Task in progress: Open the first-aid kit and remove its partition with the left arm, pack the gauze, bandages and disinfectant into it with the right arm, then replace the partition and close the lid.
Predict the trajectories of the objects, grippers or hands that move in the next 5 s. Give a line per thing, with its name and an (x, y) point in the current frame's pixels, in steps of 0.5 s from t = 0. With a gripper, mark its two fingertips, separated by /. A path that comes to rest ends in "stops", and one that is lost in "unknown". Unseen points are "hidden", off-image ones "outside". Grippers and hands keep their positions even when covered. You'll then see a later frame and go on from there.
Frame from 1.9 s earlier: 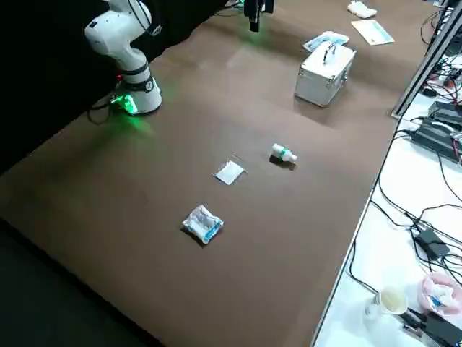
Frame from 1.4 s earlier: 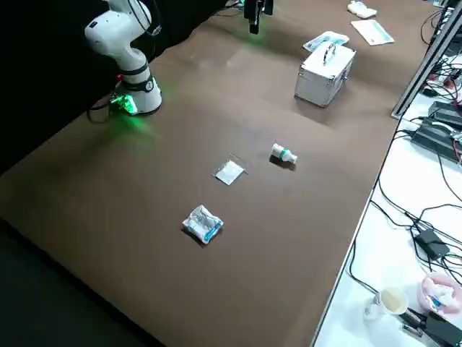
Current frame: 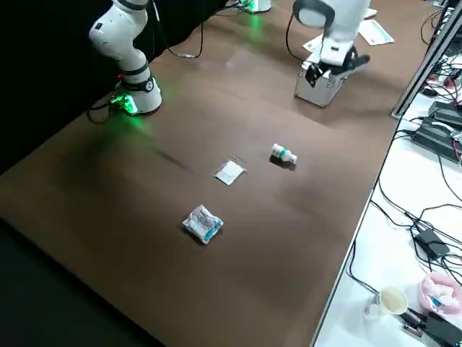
robot's left gripper: outside (349, 0)/outside (352, 20)/(332, 16) (348, 32)/(328, 29) (342, 41)/(323, 37) (342, 42)/(323, 38) (341, 43)/(323, 39) (339, 46)/(320, 42) (337, 49)/(319, 45) (335, 50)/(321, 47) (330, 51)/(327, 50)
robot's right gripper: (314, 87)/(335, 78) (322, 102)/(345, 96) (322, 103)/(343, 102) (317, 95)/(337, 95) (313, 94)/(332, 94) stops

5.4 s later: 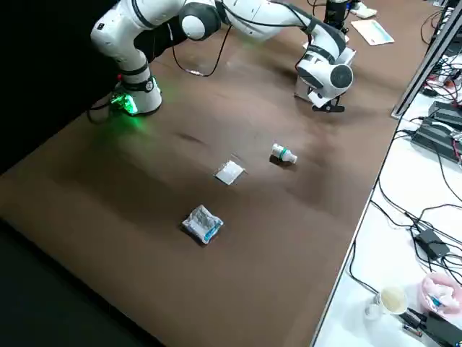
silver first-aid kit lid: (328, 61) (328, 57) (327, 53) (325, 50) (323, 47) (321, 45) (319, 43) (317, 42) (316, 41) stops
robot's left gripper: (331, 50)/(328, 50) (331, 49)/(328, 48) (329, 41)/(326, 40) (327, 39)/(324, 38) (324, 36)/(322, 36) (319, 34)/(316, 33) (316, 33)/(314, 32) (314, 33)/(311, 32) (309, 35)/(304, 32) (307, 33)/(299, 29) (303, 36)/(293, 30)

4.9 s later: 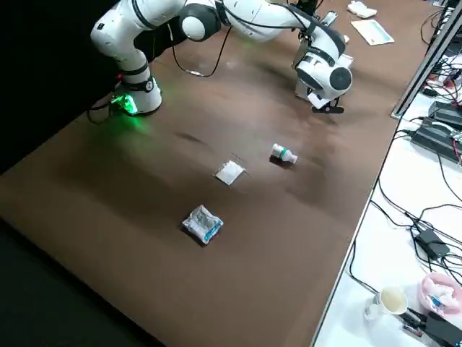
robot's left gripper: (303, 36)/(294, 30) (301, 37)/(289, 28) (299, 37)/(286, 27) (299, 33)/(285, 23) (295, 24)/(282, 14) (301, 5)/outside outside outside outside outside outside
robot's right gripper: (314, 93)/(332, 94) (314, 93)/(332, 94) (314, 93)/(332, 94) (314, 93)/(332, 94) (314, 93)/(332, 94) (314, 93)/(332, 94) (314, 93)/(332, 94) (312, 93)/(332, 93) (313, 94)/(334, 95) (306, 98)/(328, 95) (303, 99)/(326, 92)

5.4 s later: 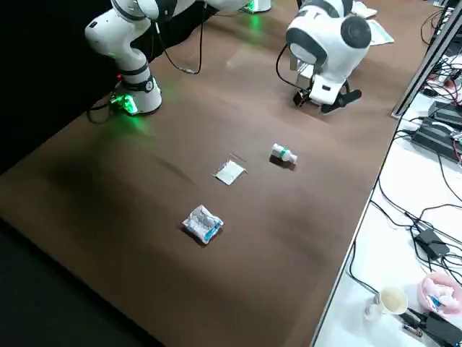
robot's left gripper: outside outside outside outside (351, 0)/outside (340, 25)/(346, 19) (332, 46)/(337, 40) (328, 55)/(333, 48) (326, 59)/(331, 54) (322, 63)/(327, 58) (321, 64)/(325, 59)
robot's right gripper: (301, 104)/(323, 93) (294, 110)/(314, 95) (292, 91)/(311, 74) (293, 87)/(308, 68) (291, 118)/(305, 101) (285, 143)/(297, 128) (284, 157)/(295, 141) (280, 158)/(291, 143) (278, 158)/(286, 147) (277, 156)/(282, 149) (282, 154)/(286, 147)

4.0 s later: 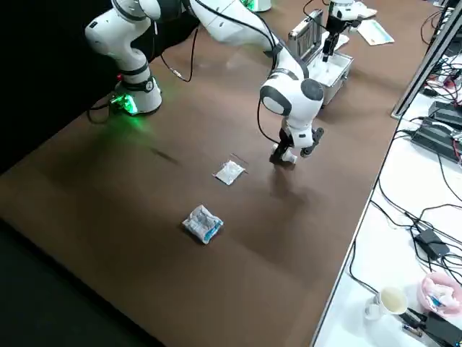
white partition tray: (326, 69) (326, 69) (326, 69) (326, 69) (326, 69) (328, 65) (331, 59) (339, 49) (353, 33) (364, 25) (370, 35)
white disinfectant bottle: (284, 153) (287, 151) (290, 149) (296, 143) (302, 134) (305, 126) (307, 119) (310, 110) (315, 100) (320, 89) (322, 80)
robot's left gripper: (326, 59)/(331, 54) (322, 63)/(327, 58) (321, 64)/(325, 59) (321, 65)/(324, 61) (321, 64)/(322, 63) (322, 63)/(322, 63) (322, 61)/(323, 61) (327, 51)/(327, 51) (341, 28)/(342, 28) (363, 14)/(363, 14) (371, 19)/(372, 19)
robot's right gripper: (278, 158)/(286, 147) (277, 156)/(282, 149) (282, 154)/(286, 147) (286, 151)/(291, 144) (294, 139)/(298, 132) (297, 135)/(301, 128) (298, 124)/(302, 117) (300, 118)/(304, 111) (304, 110)/(309, 103) (316, 90)/(321, 85) (318, 80)/(324, 75)

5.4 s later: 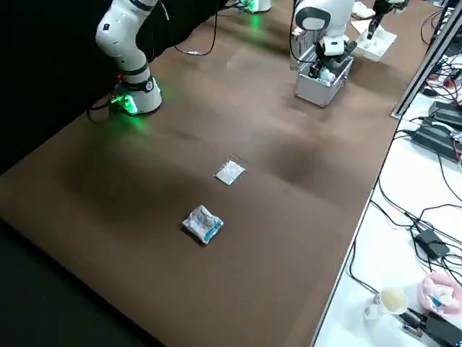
white partition tray: (374, 43) (372, 50) (370, 58) stops
robot's left gripper: (370, 36)/(370, 36) (368, 46)/(368, 46) (366, 52)/(368, 51) (376, 43)/(381, 39) outside outside outside stops
robot's right gripper: (316, 77)/(321, 72) (314, 79)/(321, 72) (316, 78)/(324, 69) (319, 84)/(328, 75) (310, 106)/(321, 96) (263, 150)/(277, 140) (229, 167)/(243, 158) (220, 171)/(231, 163) (220, 175)/(230, 167) (222, 175)/(232, 167) (227, 175)/(236, 167)

